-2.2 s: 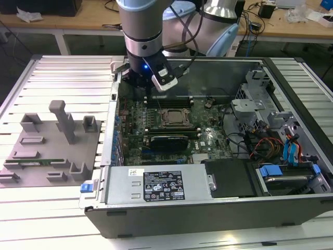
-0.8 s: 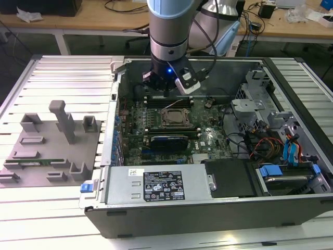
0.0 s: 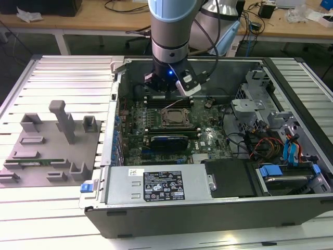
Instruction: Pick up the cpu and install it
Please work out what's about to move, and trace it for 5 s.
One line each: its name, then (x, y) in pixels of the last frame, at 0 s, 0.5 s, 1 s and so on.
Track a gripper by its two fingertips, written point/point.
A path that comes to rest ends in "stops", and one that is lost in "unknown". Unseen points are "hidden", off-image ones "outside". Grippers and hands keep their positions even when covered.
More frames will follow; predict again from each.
gripper: (168, 97)/(167, 97) (169, 99)/(169, 99) (171, 101)/(171, 101) (172, 102)/(172, 102) (172, 103)/(172, 103) (173, 102)/(173, 102) (174, 102)/(174, 102) (174, 102)/(174, 102) (174, 103)/(174, 103) stops

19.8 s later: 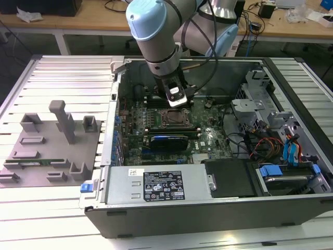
gripper: (181, 108)/(180, 108) (181, 104)/(181, 104) (183, 103)/(182, 103) (183, 105)/(183, 105) (179, 106)/(178, 106) (174, 107)/(174, 107) (171, 107)/(171, 107) (172, 107)/(172, 107) (173, 109)/(172, 109) (173, 110)/(172, 110) (173, 113)/(173, 113)

